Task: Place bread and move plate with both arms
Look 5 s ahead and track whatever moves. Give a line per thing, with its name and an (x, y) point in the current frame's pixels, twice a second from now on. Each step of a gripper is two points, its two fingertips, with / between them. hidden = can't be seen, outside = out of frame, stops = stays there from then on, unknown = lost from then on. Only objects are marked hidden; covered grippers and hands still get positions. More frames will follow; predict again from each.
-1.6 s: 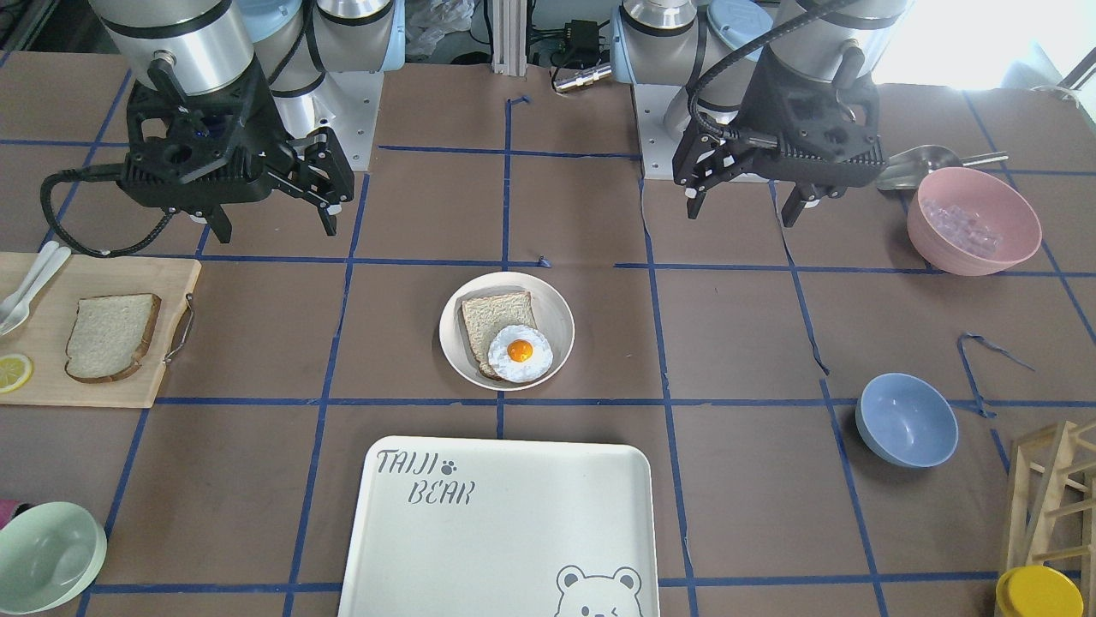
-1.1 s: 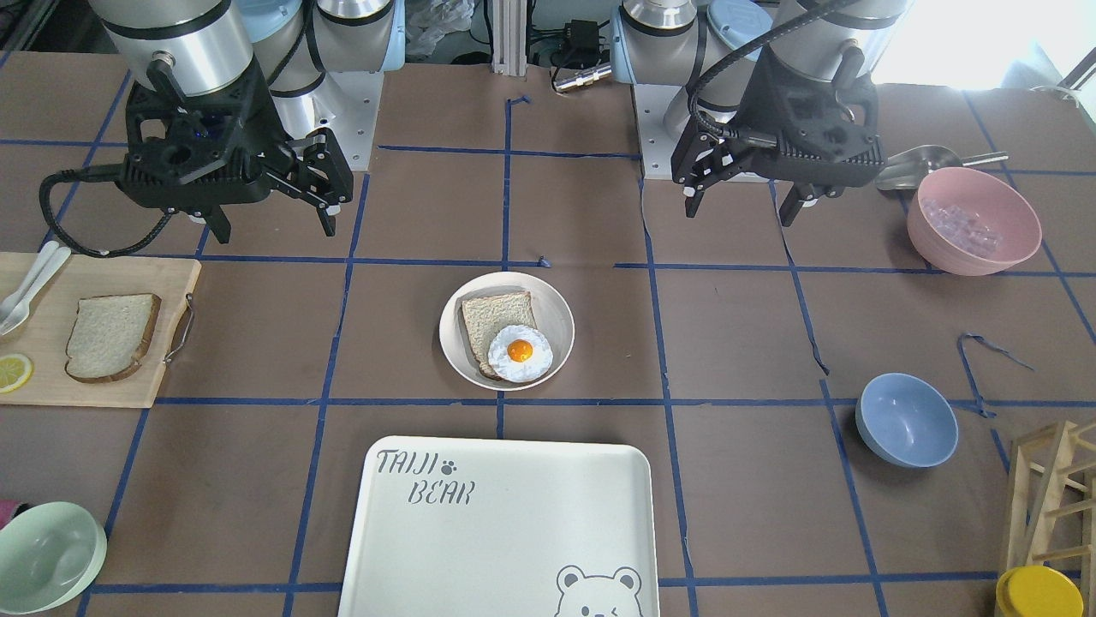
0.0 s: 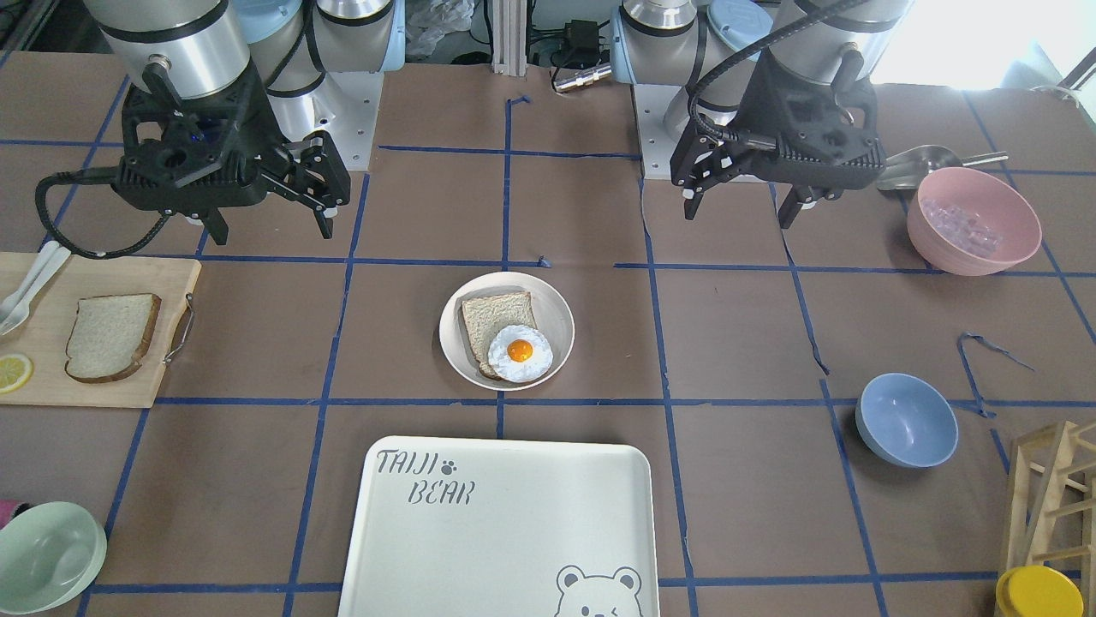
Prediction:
robot's right gripper: (326, 232)/(230, 237) (325, 232)/(229, 237) (324, 232)/(228, 237) (323, 232)/(227, 237) (323, 233)/(227, 238) (246, 255)/(151, 252) (144, 297)/(61, 282) (156, 329)/(85, 321) (160, 335)/(92, 329) (164, 328)/(103, 323) (156, 327)/(116, 324)

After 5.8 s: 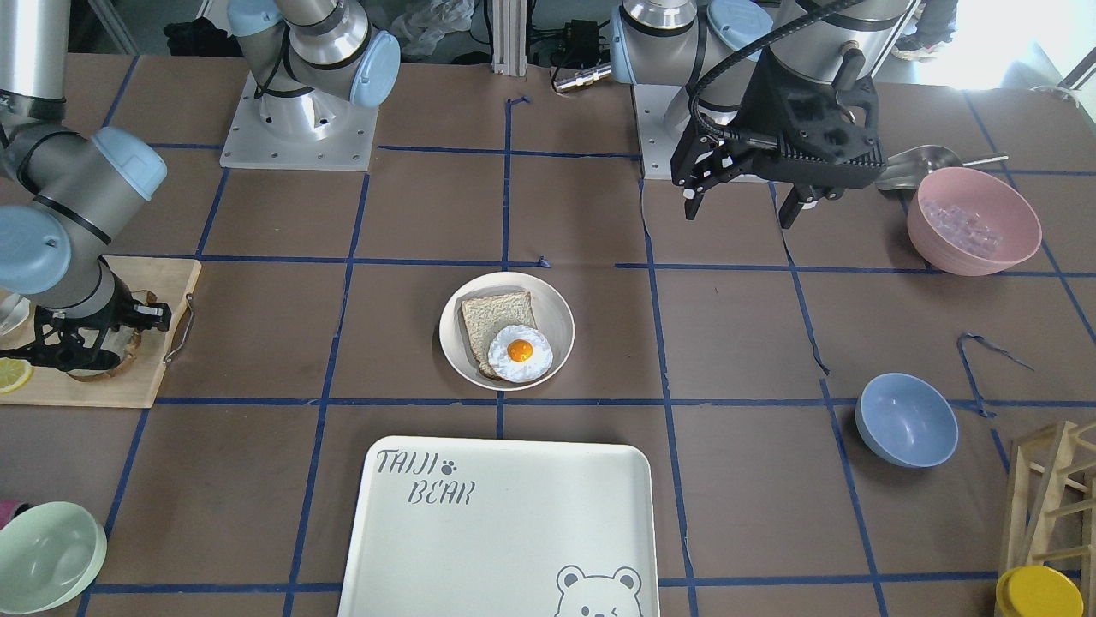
bread slice: (106, 338) (91, 345) (193, 342) (309, 338) (387, 334) (419, 331) (451, 327) (465, 334) (478, 341) (487, 339) (499, 336)
robot's right gripper: (134, 324)/(127, 323) (115, 319)/(108, 319) (97, 313)/(90, 313) (284, 314)/(278, 313) (439, 287)/(433, 284) (464, 285)/(458, 283) (468, 291)/(463, 289) (477, 288)/(472, 286) (490, 296)/(468, 288) (500, 299)/(468, 286) (515, 298)/(472, 281)

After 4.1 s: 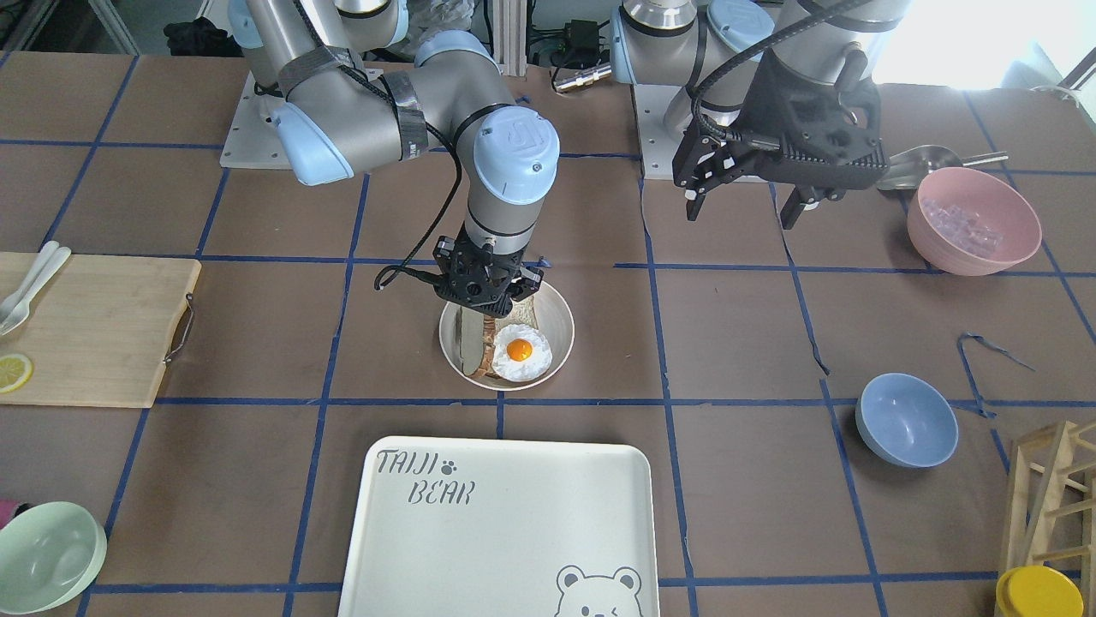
bread slice: (478, 341) (489, 338) (501, 335) (504, 334) (504, 334) (504, 334) (504, 334) (504, 334) (507, 334) (510, 341) (513, 372)
white round plate: (507, 331) (507, 331) (507, 331) (507, 331) (507, 331) (507, 331) (507, 331) (507, 331) (510, 331) (514, 337) (522, 365)
bread slice: (500, 329) (500, 329) (500, 329) (500, 329) (500, 329) (500, 329) (500, 329) (500, 329) (503, 330) (507, 337) (513, 365)
fried egg: (521, 353) (521, 353) (521, 353) (521, 353) (521, 353) (521, 353) (521, 353) (521, 353) (524, 353) (528, 360) (537, 390)
robot's left gripper: (779, 222)/(693, 215) (779, 222)/(693, 215) (779, 221)/(693, 215) (779, 221)/(693, 214) (775, 226)/(690, 220) (750, 243)/(672, 243) (668, 285)/(605, 293) (610, 304)/(561, 315) (591, 312)/(556, 321) (574, 317)/(568, 319) (580, 328)/(576, 329)
robot's right gripper: (493, 298)/(467, 288) (503, 298)/(470, 284) (519, 299)/(472, 281) (478, 310)/(415, 296) (383, 283)/(297, 285) (316, 234)/(215, 243) (305, 224)/(205, 232) stops

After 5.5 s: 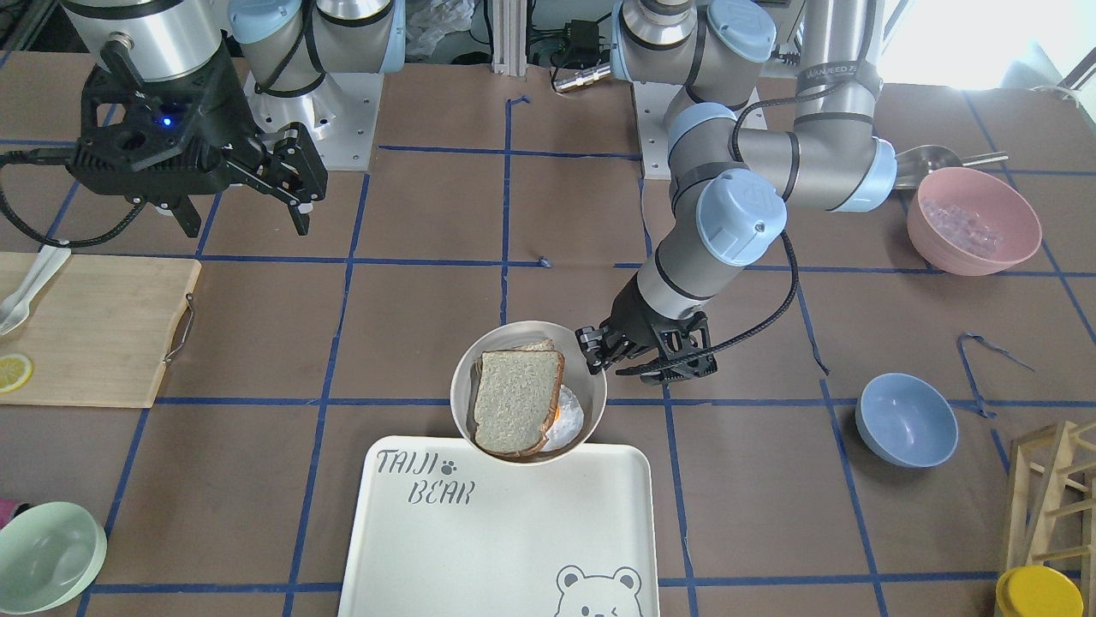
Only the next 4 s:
bread slice: (517, 401) (516, 487) (514, 526) (511, 537) (509, 547) stops
white round plate: (529, 391) (528, 475) (525, 512) (520, 522) (516, 532) stops
bread slice: (519, 391) (518, 473) (515, 510) (511, 519) (507, 529) stops
fried egg: (546, 418) (546, 506) (544, 543) (541, 551) (538, 560) stops
robot's left gripper: (597, 371)/(594, 371) (603, 448)/(600, 448) (599, 499)/(596, 500) (593, 499)/(583, 501) (626, 426)/(568, 438) (659, 270)/(591, 280) (715, 193)/(640, 196) (767, 205)/(684, 203) (780, 213)/(694, 213)

